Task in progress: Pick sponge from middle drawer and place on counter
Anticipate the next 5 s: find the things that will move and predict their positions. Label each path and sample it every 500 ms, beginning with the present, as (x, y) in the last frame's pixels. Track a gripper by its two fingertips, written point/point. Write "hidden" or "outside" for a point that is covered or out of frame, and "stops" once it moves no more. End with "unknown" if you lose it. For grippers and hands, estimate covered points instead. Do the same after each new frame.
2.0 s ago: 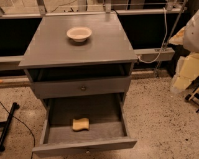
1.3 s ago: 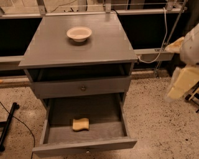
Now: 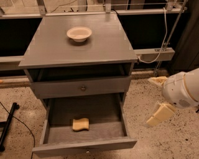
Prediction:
robot gripper: (149, 80)/(146, 125) (139, 85)/(135, 126) (127, 92)/(121, 127) (115, 100)/(110, 132) (111, 102)/(106, 134) (104, 99)/(100, 130) (96, 95)/(93, 127) (94, 97)/(91, 126) (92, 99)/(89, 127) (91, 101)/(89, 129) (91, 102)/(88, 130)

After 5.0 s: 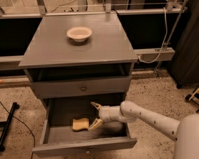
yellow sponge: (81, 125) (81, 125) (81, 125) (81, 125) (81, 124) (81, 124) (80, 124) (84, 121) (88, 119) (92, 117) (98, 116)
robot gripper: (91, 102)/(88, 130) (89, 105)/(88, 132) (88, 108)/(88, 134) (88, 110)/(87, 135) (86, 113)/(85, 133) (84, 116)/(82, 129) (82, 117)/(81, 127) (86, 115)/(86, 123) (90, 113)/(90, 121) (93, 110)/(93, 118) (99, 109)/(99, 118)

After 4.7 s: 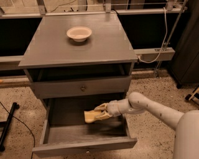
yellow sponge: (93, 116) (100, 116) (107, 115) (115, 114) (122, 106) (127, 96) (130, 84) (133, 75) (135, 71) (125, 76) (101, 92)
robot gripper: (94, 110)/(95, 118) (101, 109)/(102, 118) (109, 109)/(109, 117) (117, 107)/(117, 116) (123, 99)/(124, 109) (128, 88)/(129, 98) (132, 76)/(133, 86) (134, 66)/(136, 77) (136, 62)/(137, 72) (127, 66)/(128, 77) (102, 83)/(104, 93)

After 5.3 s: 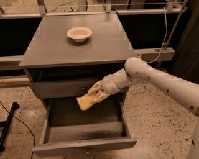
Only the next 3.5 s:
yellow sponge: (88, 100) (94, 91) (98, 82) (100, 72) (101, 62) (102, 52) (103, 47) (102, 46)
robot gripper: (88, 93)/(90, 102) (94, 83)/(97, 92) (97, 73)/(101, 83) (100, 63)/(104, 72) (101, 53)/(104, 62) (102, 44)/(105, 52) (104, 39)/(105, 47) (103, 38)/(104, 47)

